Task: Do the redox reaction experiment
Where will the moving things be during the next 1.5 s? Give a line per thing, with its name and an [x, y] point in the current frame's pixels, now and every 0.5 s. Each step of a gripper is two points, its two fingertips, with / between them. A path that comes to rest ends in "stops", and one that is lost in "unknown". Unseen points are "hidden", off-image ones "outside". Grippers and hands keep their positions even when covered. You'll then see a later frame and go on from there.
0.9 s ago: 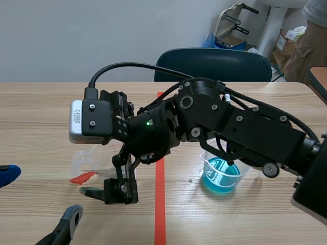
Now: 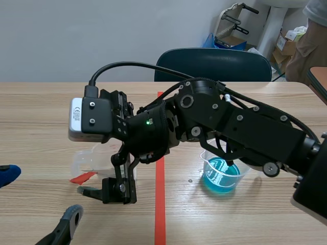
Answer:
robot's left gripper: [15, 175]/[71, 206] [14, 174]/[70, 204] outside/[54, 154] outside/[37, 111]
robot's right gripper: [80, 184]/[83, 128] [96, 177]/[110, 121] [160, 134]/[191, 90] [203, 129]/[246, 86]

